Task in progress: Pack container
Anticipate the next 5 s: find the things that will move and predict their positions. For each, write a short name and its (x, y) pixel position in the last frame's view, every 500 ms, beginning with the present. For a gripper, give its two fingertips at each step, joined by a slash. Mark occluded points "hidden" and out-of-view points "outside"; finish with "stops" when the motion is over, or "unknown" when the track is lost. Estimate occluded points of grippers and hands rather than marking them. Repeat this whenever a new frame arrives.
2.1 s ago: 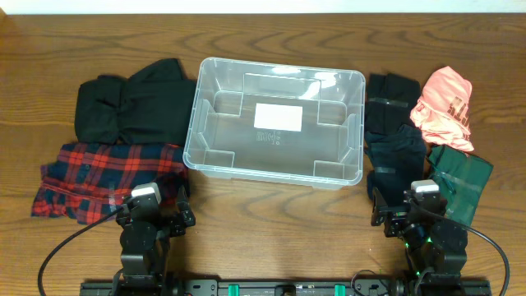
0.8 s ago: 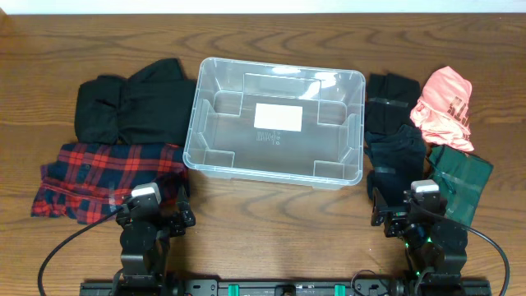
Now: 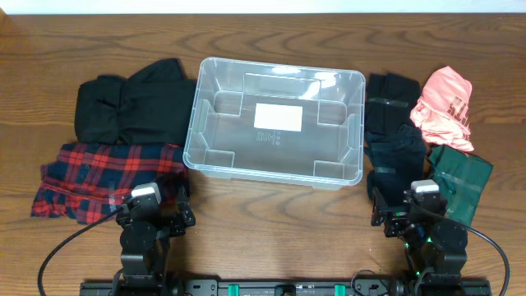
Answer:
green folded garment: (457, 184) (457, 184) (457, 184) (457, 184) (457, 184) (457, 184) (455, 185) (456, 181) (423, 134) (347, 103) (258, 92)
robot's right gripper: (376, 189)/(418, 185) (377, 188)/(419, 185) (370, 182)/(407, 179) (390, 161)/(433, 168) (447, 147)/(481, 177) (501, 162)/(520, 200) (460, 176)/(475, 204) (459, 188)/(460, 190) (443, 138)/(445, 139) (324, 81)/(325, 82) (256, 89)/(257, 90)

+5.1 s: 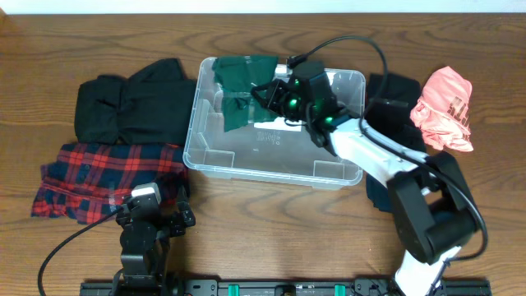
green folded garment: (246, 90) (239, 108) (243, 119) stops
navy folded garment: (395, 170) (395, 170) (395, 170) (395, 170) (395, 170) (393, 172) (390, 155) (369, 112) (297, 118) (285, 131) (287, 132)
robot's right gripper: (253, 90)/(255, 91) (240, 107)/(245, 111) (268, 94)/(292, 101) (449, 105)/(484, 133) (425, 149)/(454, 175) (402, 159)/(418, 173) (411, 169)/(412, 170) (378, 103)/(379, 103) (294, 112)/(295, 113) (300, 103)/(314, 113) (403, 94)/(426, 109)

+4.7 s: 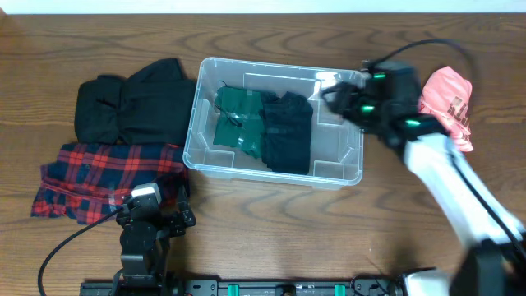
pink printed shirt: (443, 110) (443, 110) (443, 110) (442, 111) (442, 112) (407, 117) (349, 125) (315, 130) stops
robot's right gripper: (325, 93)/(340, 102) (444, 108)/(471, 132) (461, 120)/(481, 144) (448, 112)/(459, 127) (450, 126)/(453, 130) (388, 116)/(392, 117) (322, 114)/(324, 116) (323, 118)/(339, 126) (409, 98)/(433, 117) (410, 112)/(432, 134) (397, 111)/(405, 120)

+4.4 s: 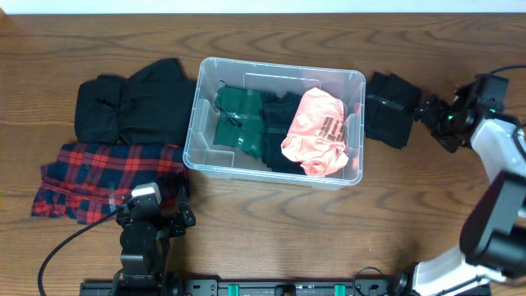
small black folded garment: (391, 109) (385, 103) (379, 96) (364, 89) (261, 104) (247, 116) stops
robot's left gripper: (143, 186)/(185, 182) (143, 186)/(185, 182) (143, 186)/(185, 182) (143, 186)/(185, 182) (143, 186)/(185, 182) (143, 186)/(185, 182) (143, 186)/(185, 182) (148, 184)/(190, 182) (142, 179)/(187, 175) (73, 149)/(125, 126) (23, 182)/(43, 139)
robot's right gripper: (412, 111)/(435, 133) (398, 110)/(408, 120) (406, 124)/(408, 125) (372, 91)/(373, 92) (258, 101)/(260, 102) (255, 124)/(267, 130) (317, 102)/(353, 101) (425, 114)/(464, 134) (420, 126)/(459, 147) stops

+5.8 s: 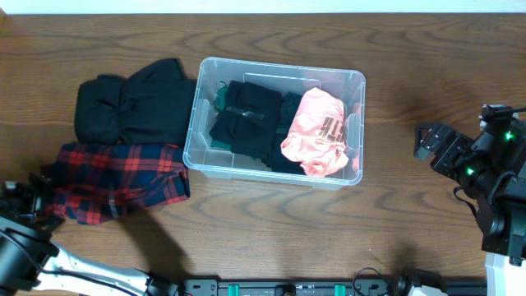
red plaid shirt: (115, 181) (122, 178) (88, 144) (142, 97) (249, 76) (281, 97) (273, 112) stops
robot's left gripper: (53, 208)/(60, 174) (73, 178)/(76, 169) (41, 149)/(41, 146) (118, 75)/(121, 74) (254, 51)/(257, 49) (295, 82)/(298, 80) (207, 103)/(236, 87) (71, 115)/(95, 85) (71, 133)/(87, 105) (93, 114)/(100, 103) (74, 94)/(74, 93)

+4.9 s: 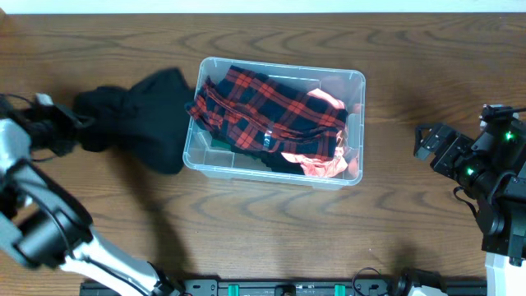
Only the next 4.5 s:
large black garment: (137, 120) (122, 74) (301, 99) (318, 89) (291, 115) (289, 116) stops
robot's left gripper: (88, 109)/(89, 109) (120, 35)/(121, 35) (301, 35)/(302, 36) (325, 55)/(327, 55) (246, 110)/(268, 108) (220, 66)/(258, 69) (260, 106)/(275, 112) (258, 102)/(279, 107) (122, 77)/(173, 67) (79, 111)/(132, 91)

